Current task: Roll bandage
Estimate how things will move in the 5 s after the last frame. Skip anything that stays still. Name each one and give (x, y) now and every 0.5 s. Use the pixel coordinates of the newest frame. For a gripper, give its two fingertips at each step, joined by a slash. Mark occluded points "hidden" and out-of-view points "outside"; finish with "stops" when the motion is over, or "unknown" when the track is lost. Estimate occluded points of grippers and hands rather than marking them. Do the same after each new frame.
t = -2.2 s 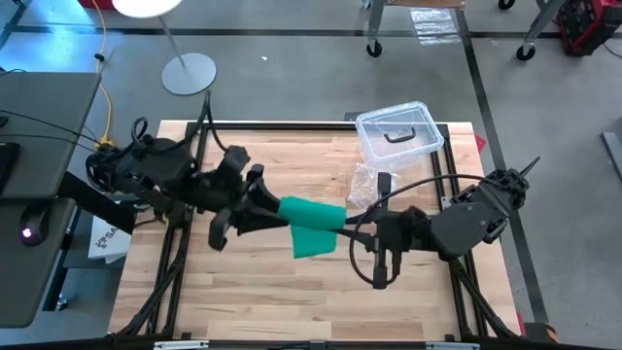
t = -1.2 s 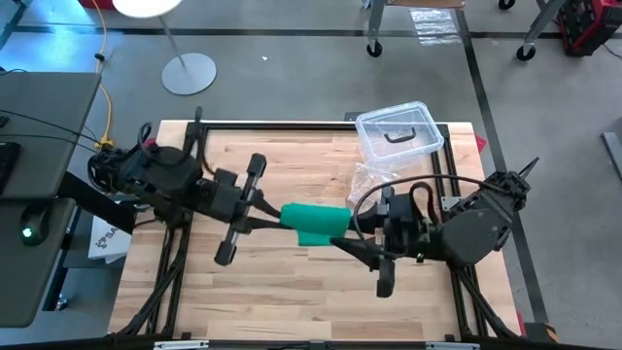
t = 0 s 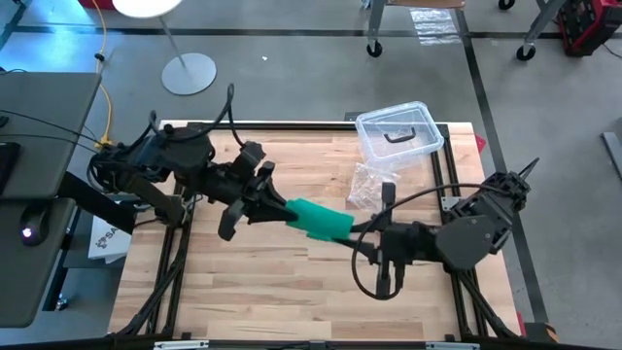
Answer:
green bandage roll: (320, 219) (318, 217) (317, 214) (320, 214) (324, 213) (320, 210) (319, 208) (319, 208) (320, 209) (322, 209) (331, 212)
robot's left gripper: (302, 213)/(302, 214) (302, 212)/(301, 213) (300, 218)/(299, 222) (300, 199)/(298, 207) (304, 208)/(303, 209) (298, 222)/(298, 223) (299, 220)/(295, 230) (298, 215)/(298, 216) (292, 204)/(292, 205) (295, 210)/(294, 210) (305, 225)/(304, 227)
robot's right gripper: (331, 235)/(331, 231) (328, 236)/(330, 222) (324, 232)/(326, 219) (333, 224)/(333, 222) (334, 231)/(334, 225) (330, 220)/(334, 205) (330, 216)/(331, 213) (341, 236)/(343, 214) (362, 236)/(366, 212) (344, 204)/(348, 192) (347, 181)/(347, 181)

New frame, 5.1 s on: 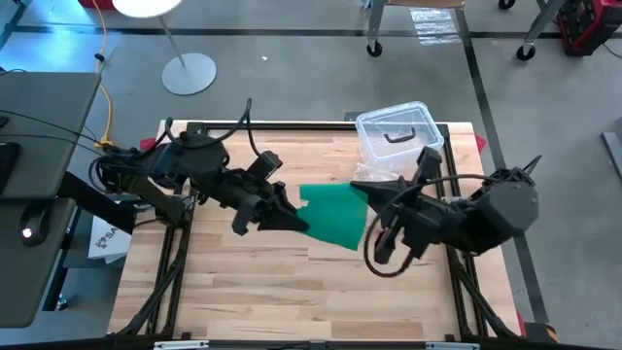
green bandage roll: (333, 212) (341, 212) (346, 210) (350, 214) (349, 206) (347, 194) (345, 181) (358, 169) (371, 160) (375, 162) (377, 166)
robot's left gripper: (308, 225)/(306, 228) (317, 220)/(311, 228) (324, 220)/(320, 230) (325, 223)/(320, 236) (312, 205)/(310, 218) (292, 201)/(289, 219) (291, 218)/(291, 241) (319, 199)/(318, 222) (360, 192)/(358, 216) (375, 178)/(374, 203) (374, 183)/(373, 208)
robot's right gripper: (351, 184)/(351, 184) (364, 189)/(364, 189) (356, 180)/(356, 180) (367, 193)/(367, 193) (397, 230)/(397, 230) (385, 204)/(385, 204) (356, 174)/(356, 174) (359, 153)/(359, 153) (389, 141)/(389, 141) stops

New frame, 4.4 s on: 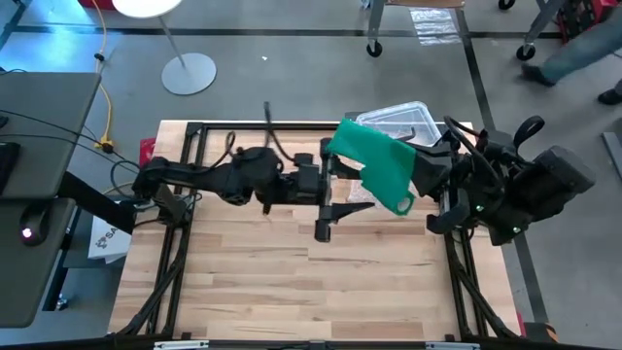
green bandage roll: (375, 161) (377, 165) (381, 169) (375, 176) (366, 186) (365, 205) (356, 226) (339, 211) (320, 187) stops
robot's left gripper: (375, 179)/(375, 204) (374, 180)/(374, 205) (369, 189)/(366, 216) (364, 200)/(362, 208) (337, 215)/(337, 216) (332, 230)/(332, 231) (327, 238)/(326, 239) (314, 212)/(314, 213) (300, 183)/(300, 184) stops
robot's right gripper: (393, 143)/(393, 143) (393, 142)/(393, 142) (393, 141)/(393, 141) (386, 149)/(386, 148) (381, 155)/(385, 148) (386, 150)/(399, 138) (376, 189)/(384, 177) (376, 231)/(382, 206) (371, 248)/(373, 213) (355, 231)/(362, 194) (346, 222)/(354, 186)

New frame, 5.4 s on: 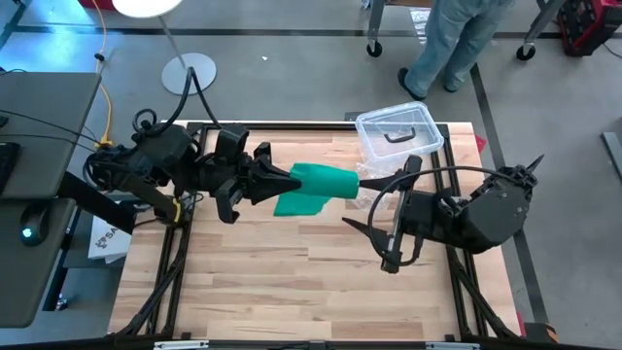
green bandage roll: (319, 186) (314, 190) (312, 199) (319, 194) (325, 189) (335, 192) (345, 203) (324, 191) (276, 174) (278, 186) (327, 177)
robot's left gripper: (302, 184)/(301, 184) (304, 190)/(303, 191) (298, 191)/(293, 204) (287, 178)/(285, 201) (326, 160)/(327, 185) (341, 147)/(341, 148) (355, 160)/(355, 160) (306, 97)/(306, 97) (239, 85)/(239, 85) (211, 223)/(211, 223) (298, 234)/(287, 254)
robot's right gripper: (342, 216)/(351, 182) (333, 211)/(340, 182) (334, 203)/(335, 200) (350, 195)/(350, 194) (358, 194)/(358, 193) (367, 217)/(367, 216) (385, 230)/(384, 229) (364, 254)/(363, 253) (346, 238)/(346, 238) (345, 166)/(346, 165) (376, 137)/(376, 136)

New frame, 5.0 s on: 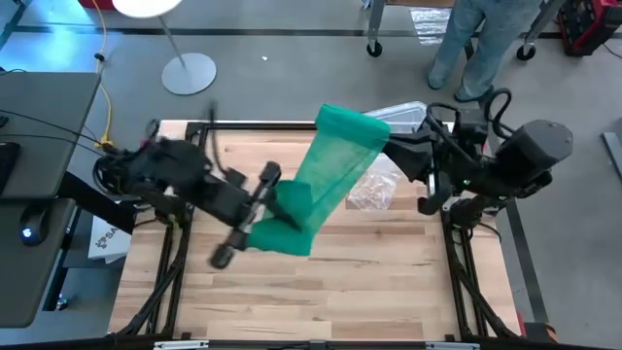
green bandage roll: (327, 177) (335, 181) (334, 174) (332, 167) (335, 159) (351, 152) (348, 165) (350, 160) (350, 160) (350, 158) (353, 153)
robot's left gripper: (298, 234)/(287, 254) (325, 230)/(313, 258) (276, 141)/(276, 189) (267, 172)/(263, 219) (233, 175)/(240, 225) (260, 132)/(271, 171) (298, 178)/(303, 204) (329, 179)/(331, 192) (329, 163)/(331, 168) (314, 219)/(314, 220) (289, 258)/(289, 259)
robot's right gripper: (376, 137)/(376, 136) (379, 144)/(379, 144) (375, 150)/(375, 150) (372, 149)/(373, 149) (372, 150)/(372, 149) (371, 152)/(371, 151) (371, 153)/(371, 152) (371, 153)/(371, 152) (371, 153)/(371, 152) (378, 129)/(378, 128) (404, 96)/(405, 95)

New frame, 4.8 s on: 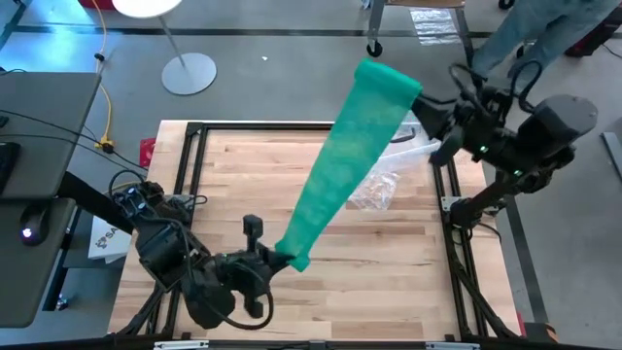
green bandage roll: (355, 150) (351, 158) (349, 158) (370, 157) (372, 153) (366, 226) (355, 223) (347, 214) (344, 204) stops
robot's left gripper: (293, 254)/(293, 254) (289, 258)/(287, 270) (269, 232)/(265, 252) (311, 217)/(308, 247) (282, 161)/(283, 192) (305, 196)/(303, 223) (312, 197)/(313, 216) (306, 203)/(308, 220) (307, 193)/(310, 210) (298, 186)/(302, 203) (310, 182)/(313, 199)
robot's right gripper: (403, 96)/(403, 96) (398, 106)/(398, 106) (401, 123)/(401, 122) (397, 126)/(398, 126) (392, 155)/(392, 154) (400, 215)/(399, 214) (386, 200)/(386, 199) (372, 201)/(371, 200) (365, 191)/(365, 190) stops

